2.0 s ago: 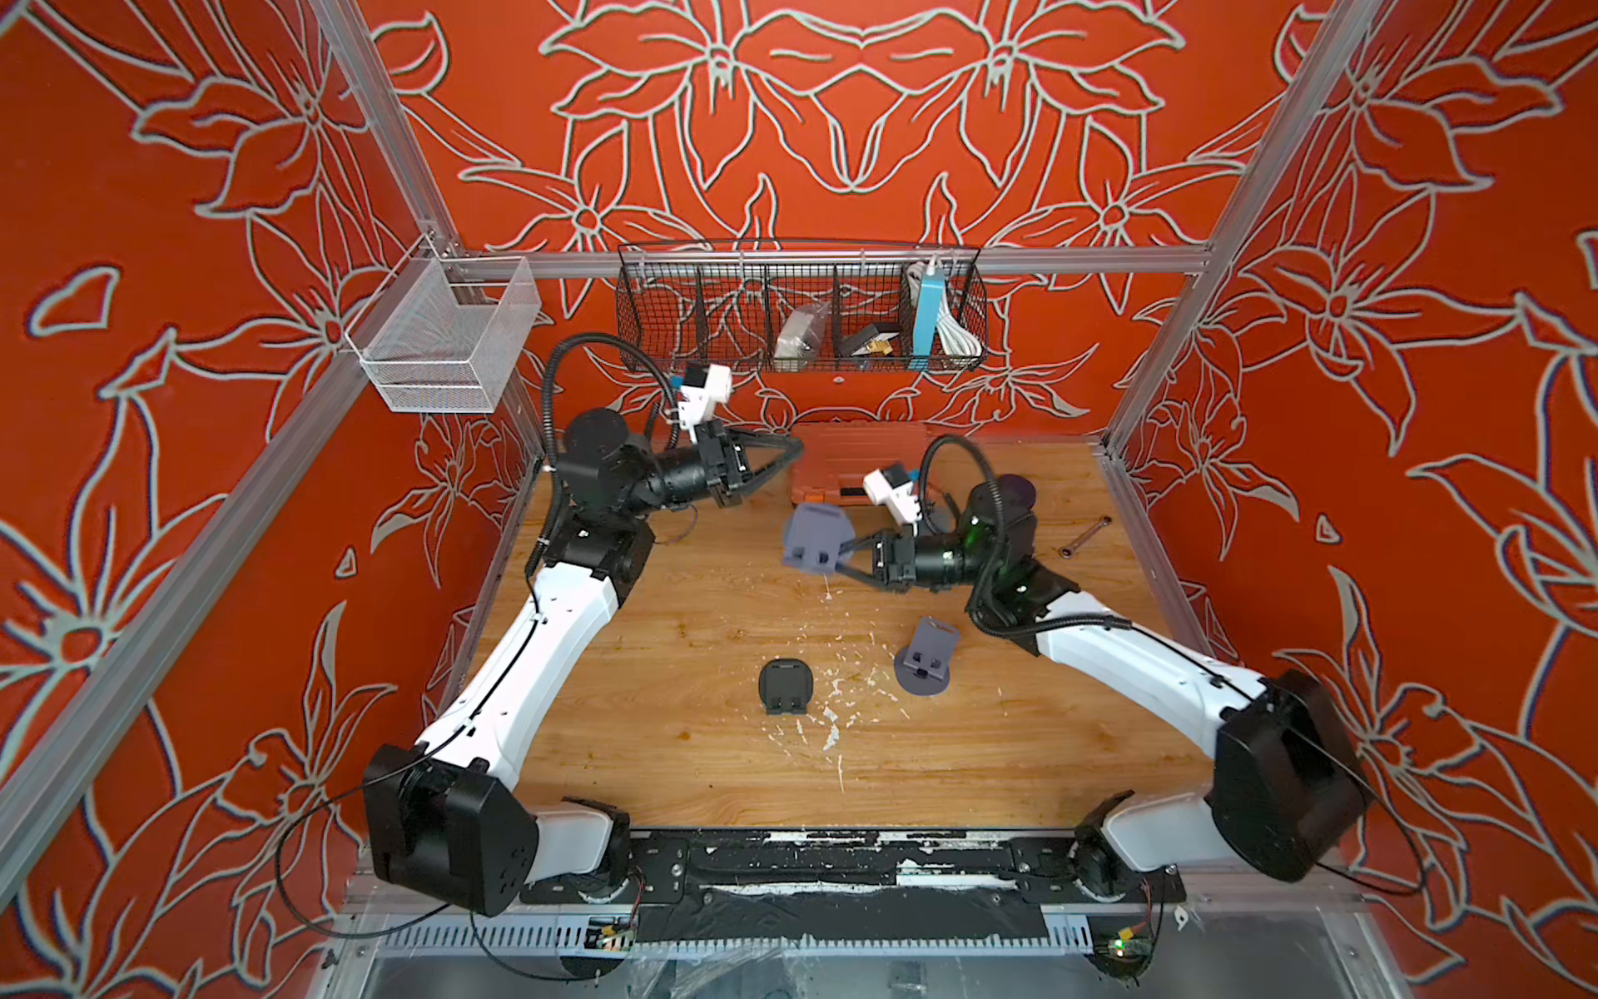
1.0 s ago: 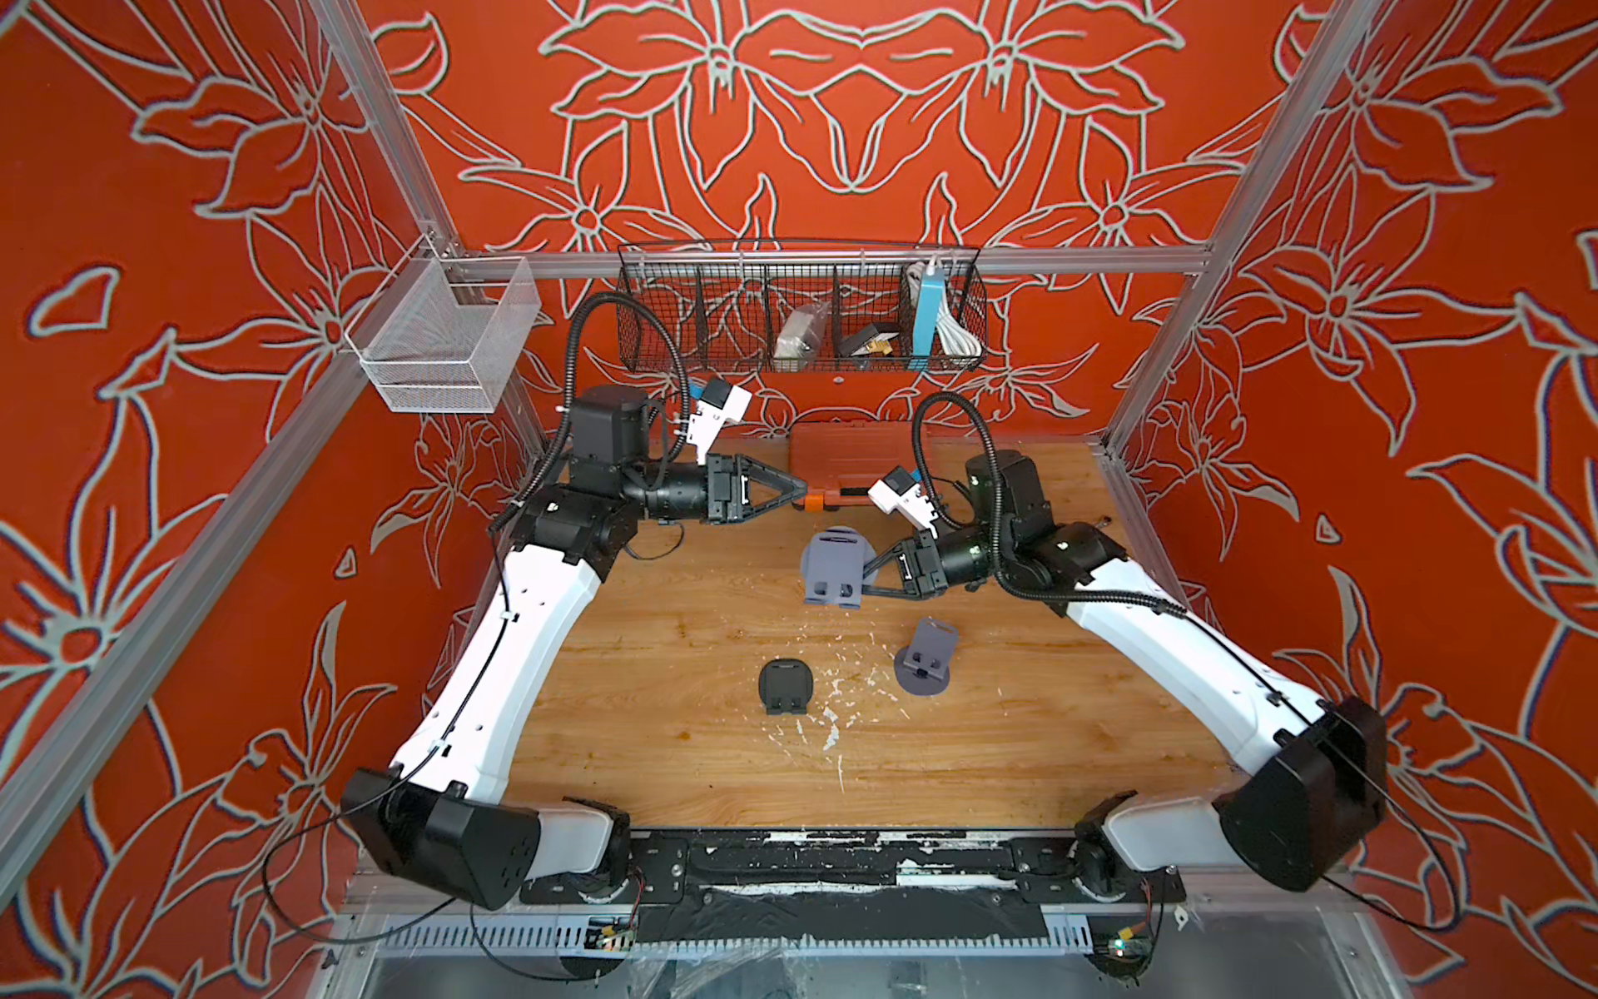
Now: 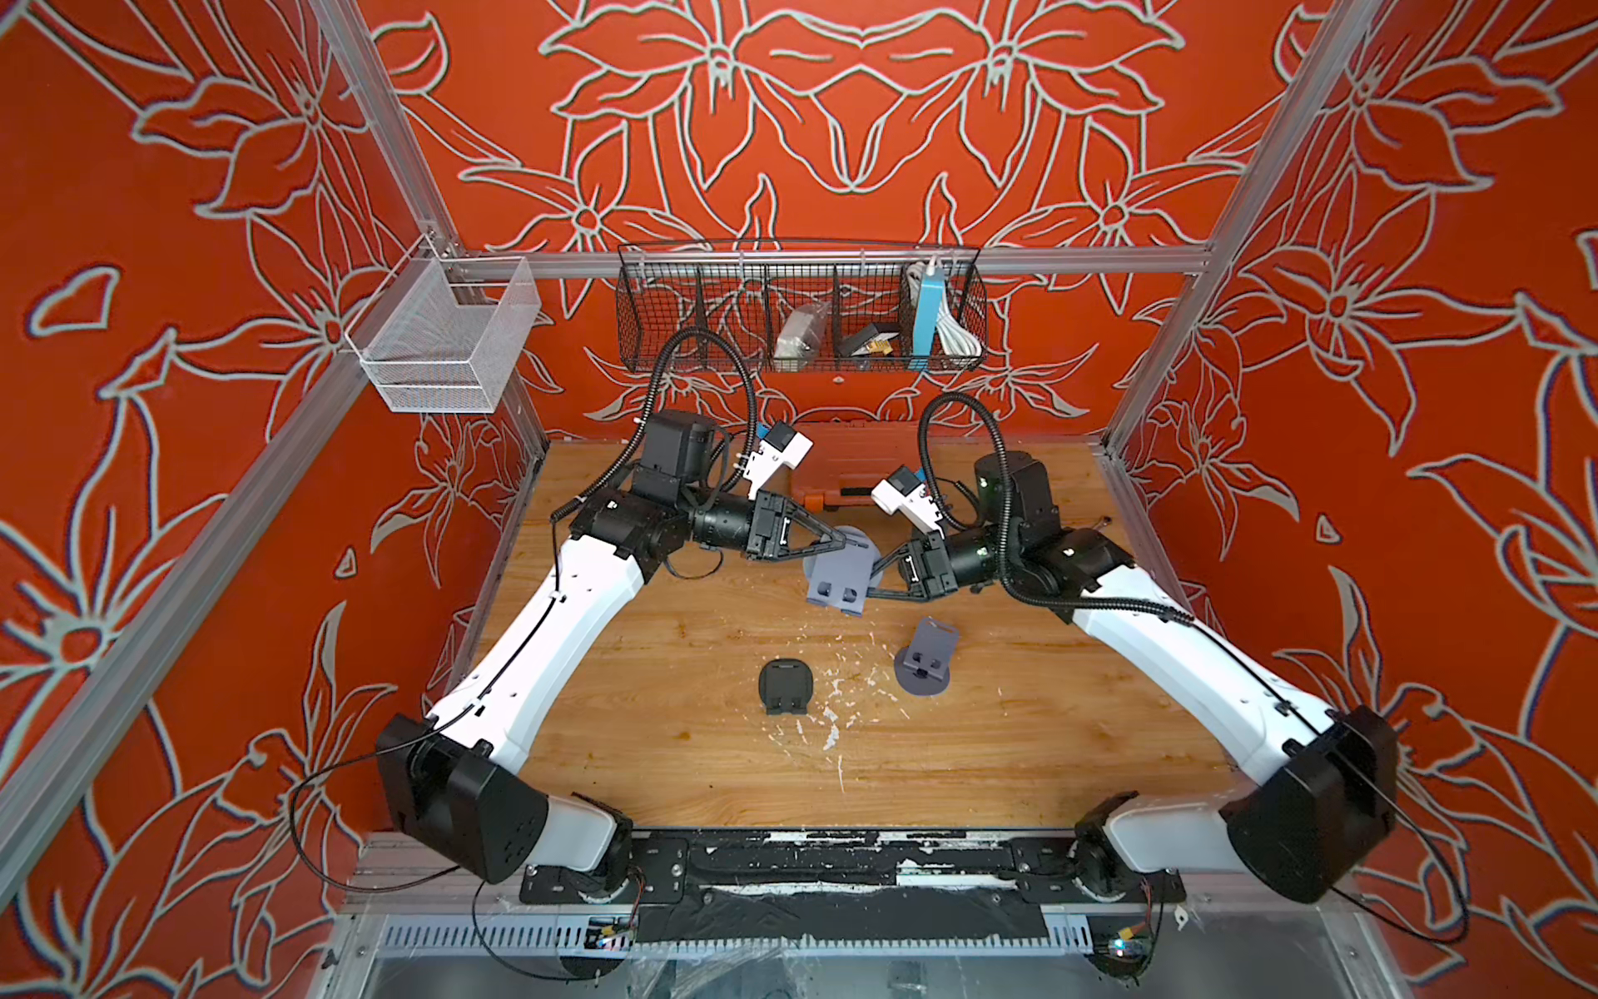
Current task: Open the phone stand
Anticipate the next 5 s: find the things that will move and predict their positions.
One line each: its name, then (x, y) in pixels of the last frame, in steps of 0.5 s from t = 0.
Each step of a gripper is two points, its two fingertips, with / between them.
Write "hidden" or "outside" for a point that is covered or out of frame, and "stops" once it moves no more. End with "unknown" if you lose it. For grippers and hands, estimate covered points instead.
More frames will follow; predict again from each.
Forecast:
purple-gray phone stand: (842, 572) (831, 572) (821, 572) (811, 572) (813, 559) (814, 547) (817, 529) (828, 518) (836, 526) (842, 533) (845, 536)
robot's left gripper: (839, 545)/(845, 544) (856, 553)/(856, 553) (839, 545)/(839, 545) (811, 546)/(811, 546) (807, 542)/(808, 542) (812, 520)/(813, 520) (812, 498)/(812, 498) (834, 501)/(840, 501) (846, 514)/(851, 514) stops
robot's right gripper: (852, 589)/(852, 589) (852, 590)/(852, 590) (844, 585)/(844, 585) (833, 575)/(833, 575) (827, 569)/(827, 569) (827, 558)/(827, 558) (825, 545)/(825, 545) (850, 528)/(850, 528) (855, 534)/(855, 534) (861, 551)/(861, 551) (864, 555)/(864, 555)

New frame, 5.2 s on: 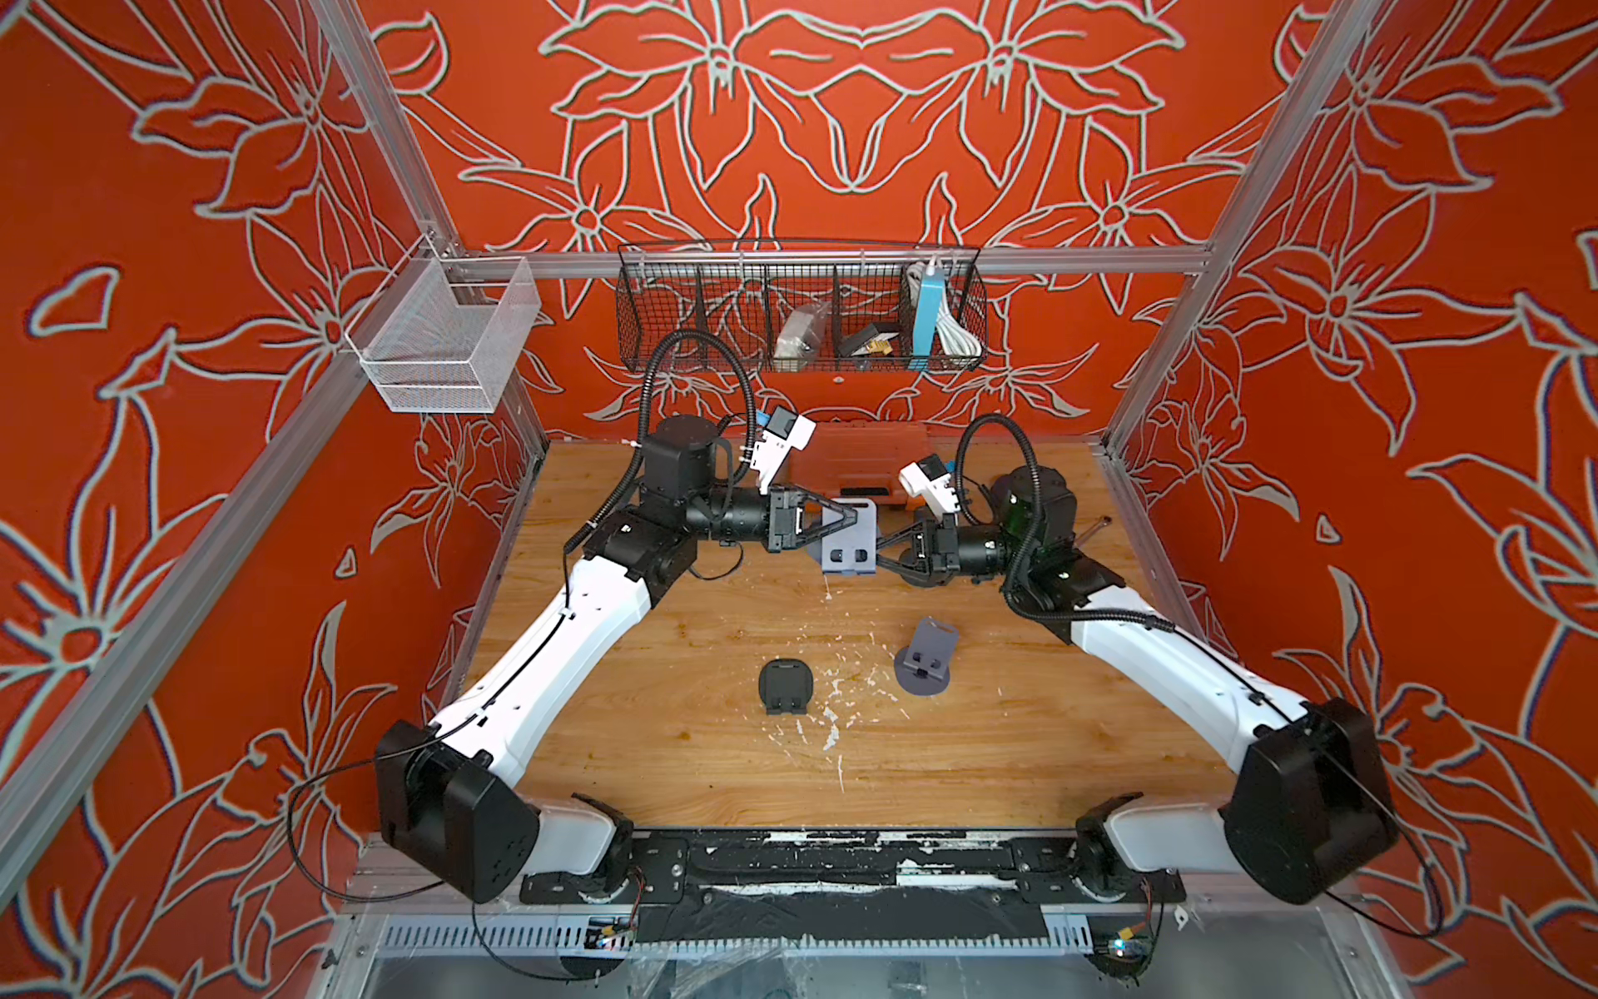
robot's right gripper: (863, 559)/(863, 559) (865, 570)/(865, 570) (861, 571)/(861, 571) (859, 564)/(859, 564) (880, 536)/(882, 549) (868, 527)/(869, 545) (846, 529)/(847, 540) (842, 543)/(842, 543) stops

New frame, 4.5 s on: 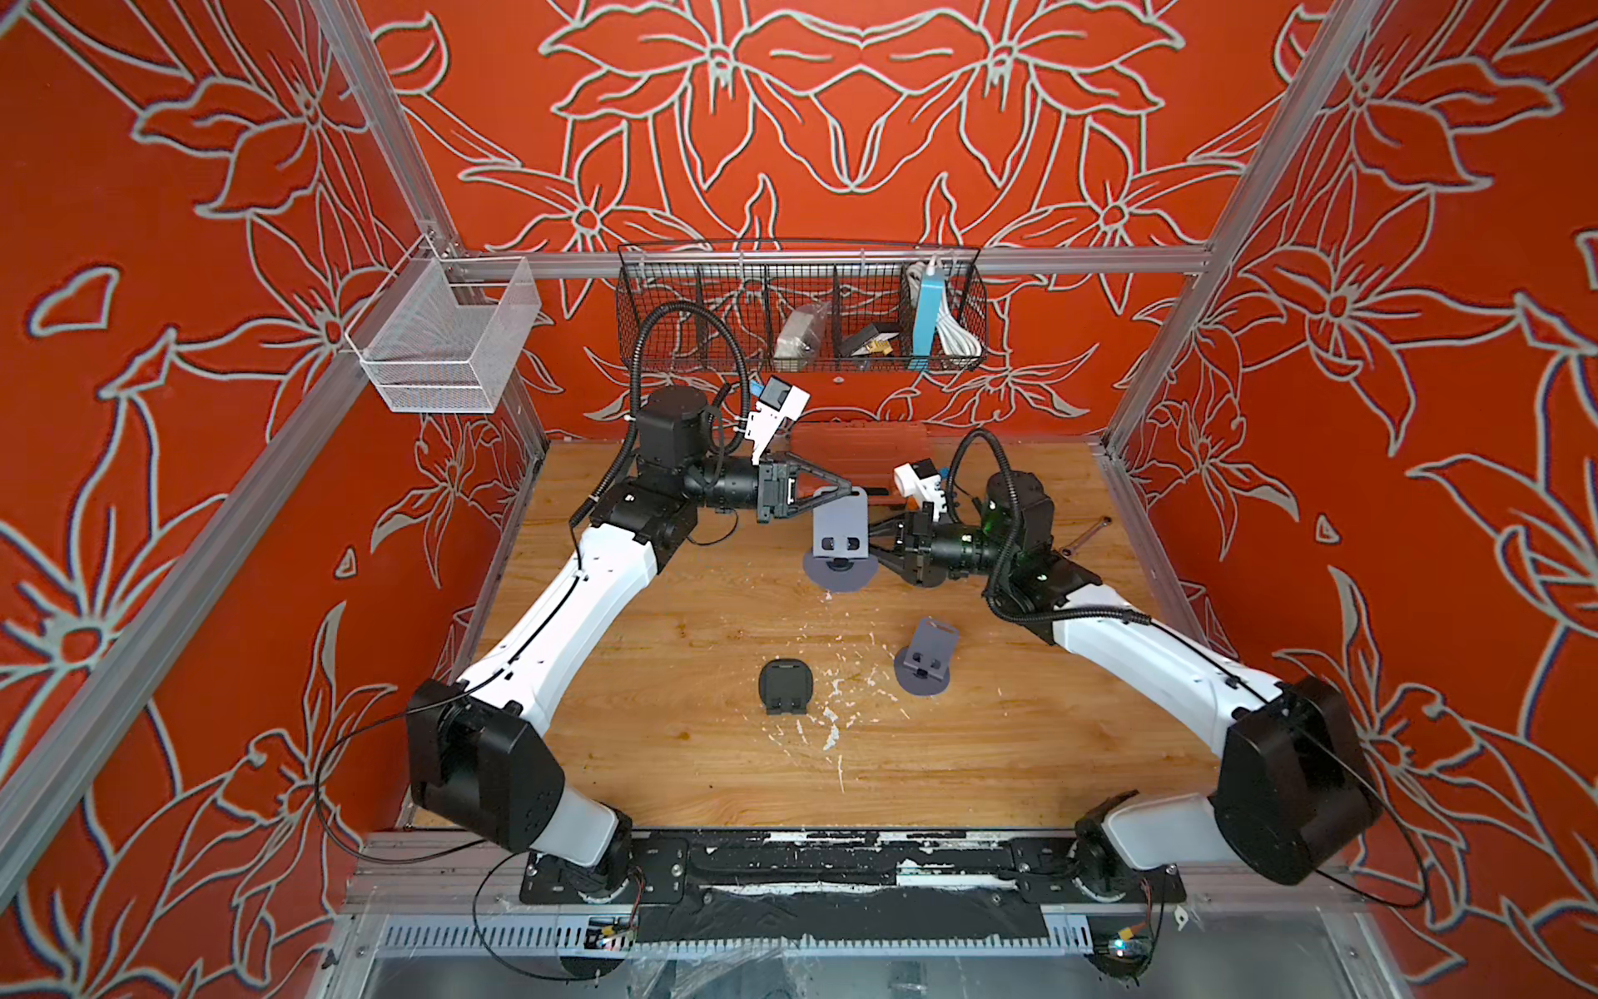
robot's left gripper: (845, 482)/(845, 482) (849, 479)/(849, 479) (852, 496)/(852, 497) (852, 509)/(862, 520) (814, 503)/(828, 519) (845, 544)/(852, 551) (855, 542)/(855, 543) (858, 531)/(859, 532) (851, 516)/(851, 516) (848, 523)/(848, 523) (829, 520)/(829, 520)
robot's right gripper: (844, 543)/(844, 543) (843, 543)/(843, 543) (836, 553)/(836, 553) (836, 564)/(836, 564) (845, 554)/(845, 554) (841, 547)/(841, 547) (841, 545)/(841, 545) (839, 552)/(839, 552) (839, 550)/(839, 550) (842, 546)/(842, 546) (878, 528)/(882, 541)

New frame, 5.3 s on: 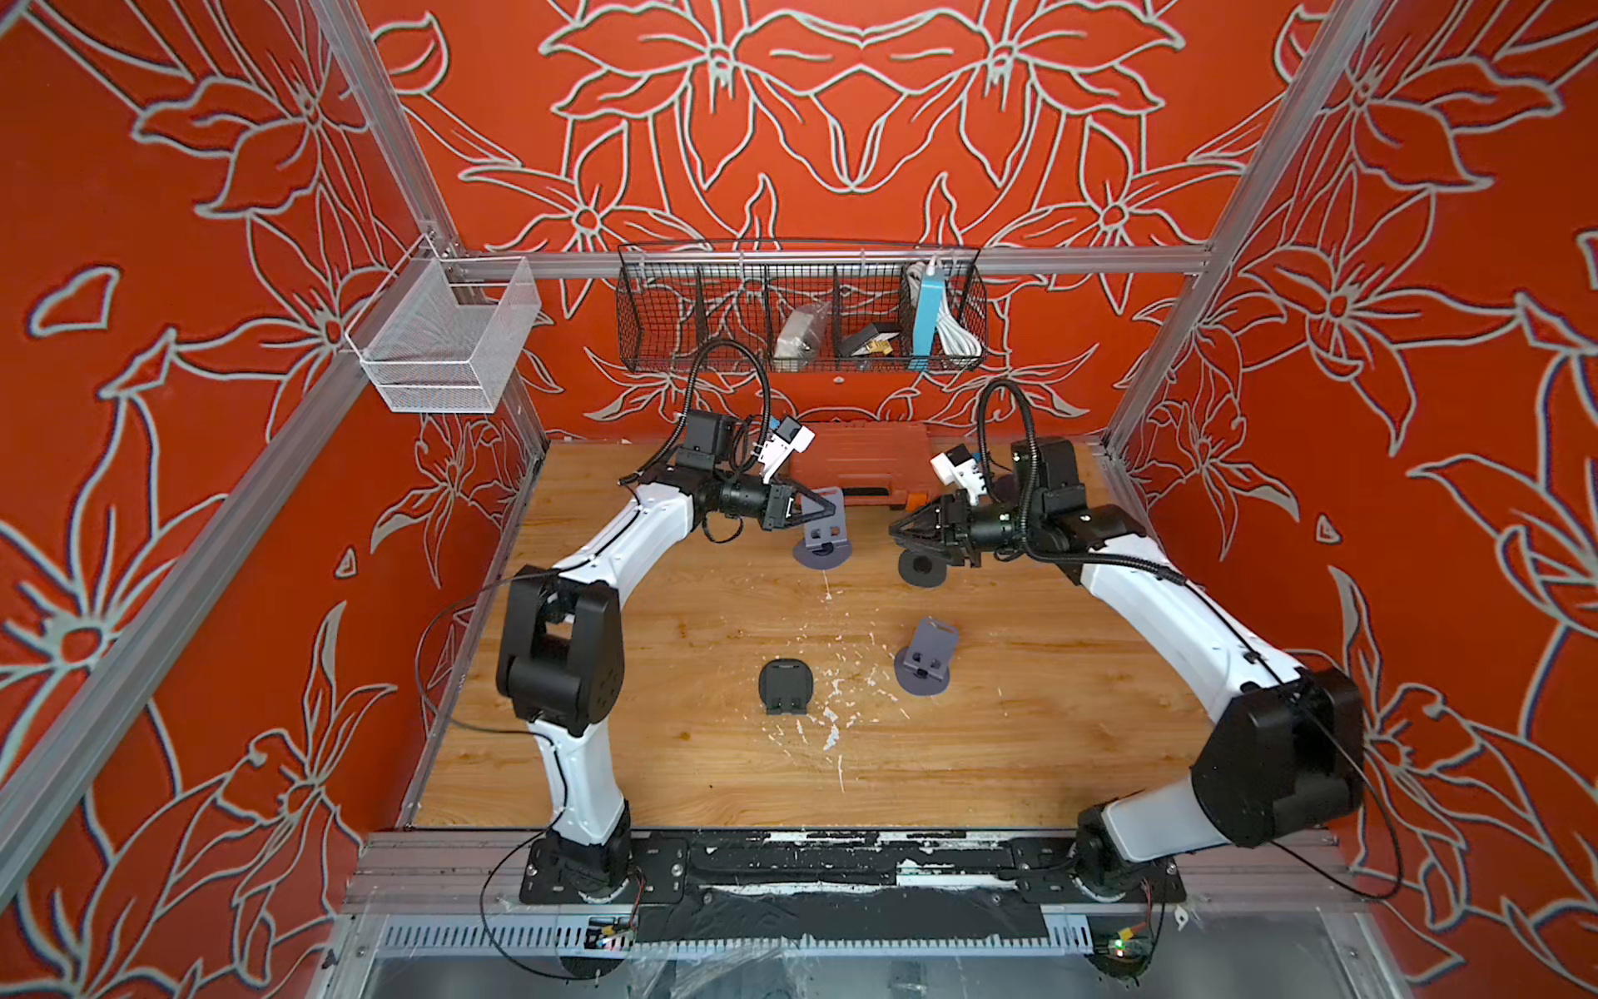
robot's left gripper: (833, 510)/(833, 510) (839, 527)/(839, 527) (832, 537)/(836, 539) (812, 523)/(823, 526) (787, 533)/(804, 532) (768, 659)/(789, 656) (763, 673)/(784, 671) (769, 670)/(789, 668) (768, 678)/(787, 676) (781, 678)/(796, 675) (793, 679)/(809, 677)
robot's right gripper: (891, 529)/(898, 539) (908, 523)/(918, 529) (904, 529)/(915, 535) (914, 527)/(925, 533) (929, 535)/(941, 539) (917, 564)/(928, 567) (863, 604)/(873, 605) stops

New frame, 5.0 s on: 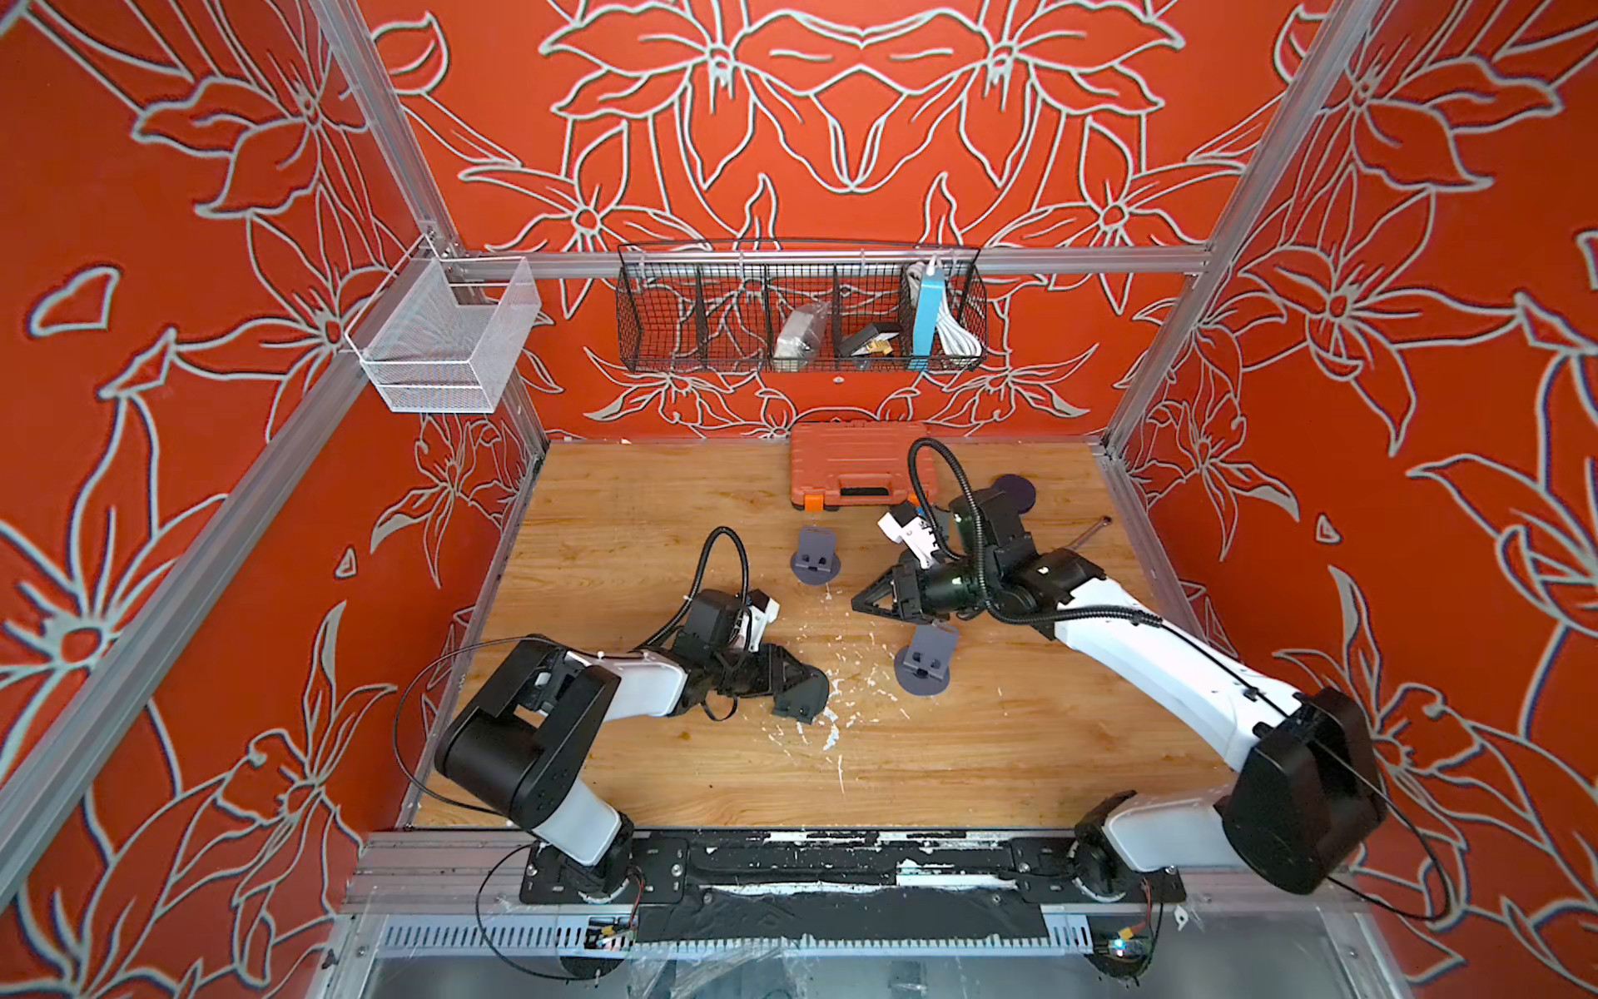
dark gray phone stand: (802, 692) (797, 681) (797, 649) (802, 604) (799, 609) (794, 597) (796, 604) (796, 597) (784, 582) (783, 594) (793, 608)
robot's left gripper: (793, 679)/(809, 677) (802, 686)/(803, 686) (787, 614)/(788, 614) (791, 581)/(791, 580) (790, 586)/(790, 585) (784, 577)/(784, 577) (788, 583)/(788, 583) (789, 577)/(789, 577) (788, 548)/(788, 547) (786, 568)/(787, 568) (792, 581)/(792, 581)
robot's right gripper: (853, 605)/(861, 607) (855, 608)/(859, 608) (858, 617)/(867, 620) (840, 607)/(845, 609) (833, 604)/(837, 606) (836, 606)/(841, 607) (818, 615)/(822, 616) (808, 608)/(808, 608) (791, 607)/(791, 607) (795, 620)/(795, 620) (808, 629)/(808, 629)

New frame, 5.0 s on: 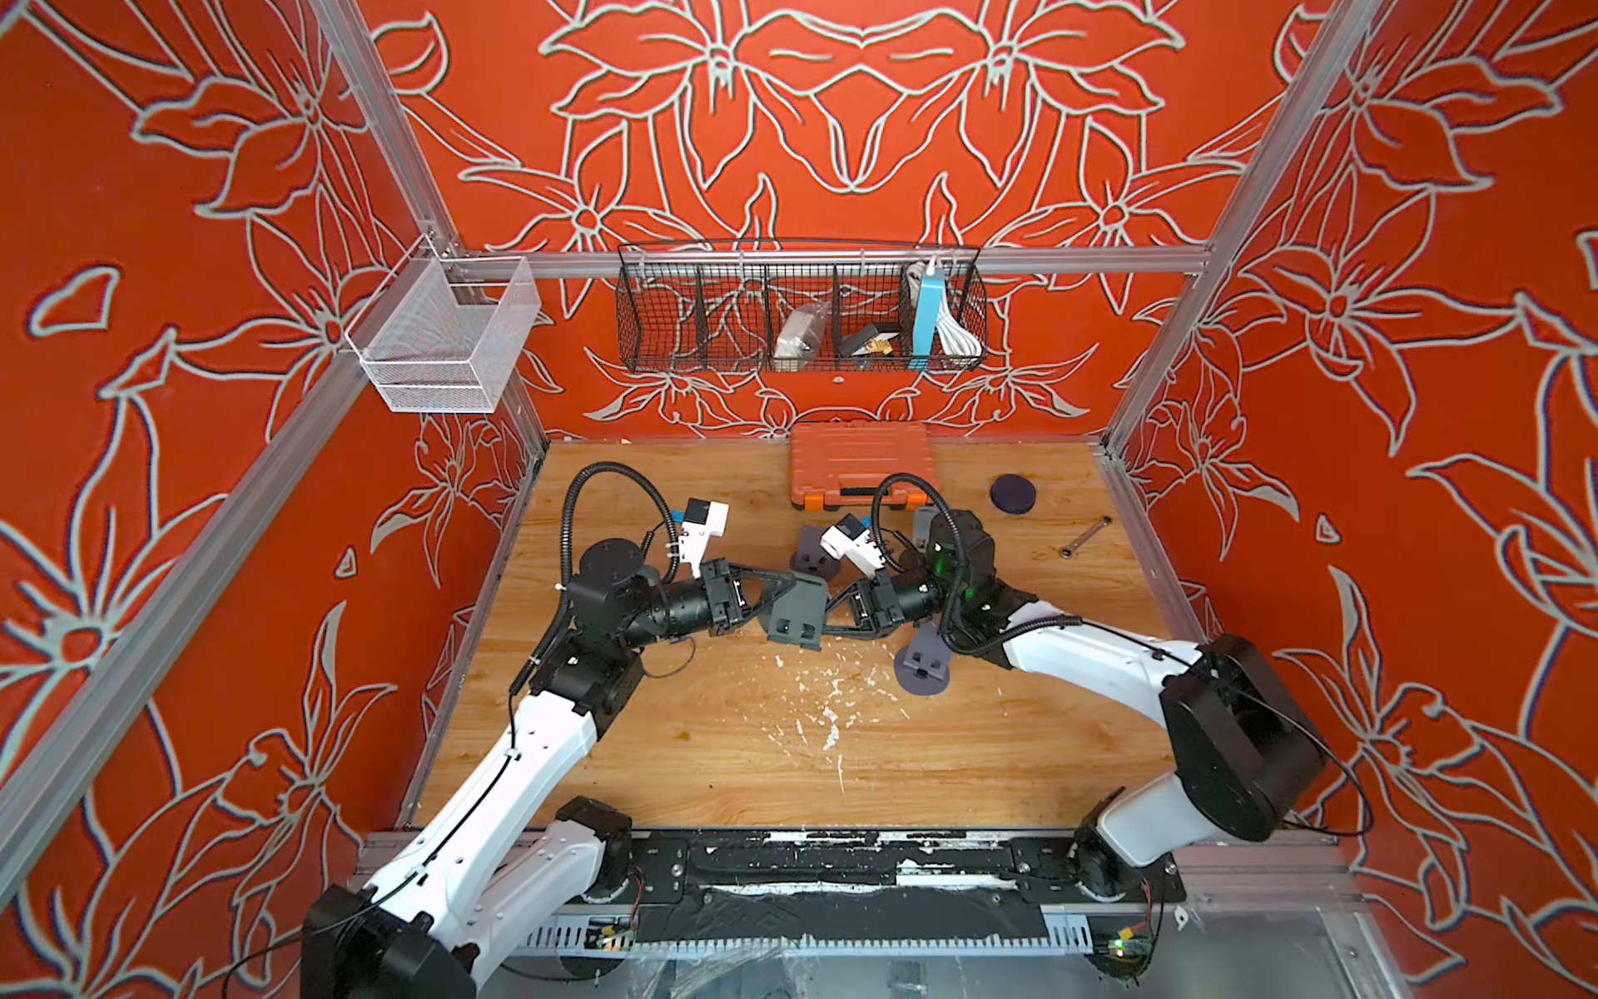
dark gray phone stand: (794, 609) (796, 604) (804, 617) (807, 609) (813, 604) (818, 592) (823, 574) (816, 569) (818, 579) (832, 623) (832, 638)
robot's left gripper: (793, 579)/(793, 579) (796, 565)/(796, 565) (795, 588)/(795, 588) (823, 603)/(824, 604) (826, 595)/(826, 596) (836, 576)/(836, 577) (837, 557)/(837, 557) (826, 561)/(826, 562) (834, 568)/(835, 569) (849, 617)/(849, 617) (849, 621)/(850, 623)
robot's right gripper: (808, 628)/(808, 628) (808, 633)/(808, 633) (819, 637)/(819, 637) (821, 630)/(821, 630) (821, 631)/(821, 631) (827, 621)/(827, 621) (830, 610)/(830, 610) (846, 577)/(849, 586) (907, 573)/(915, 581) (926, 548)/(936, 551) (925, 546)/(935, 549)

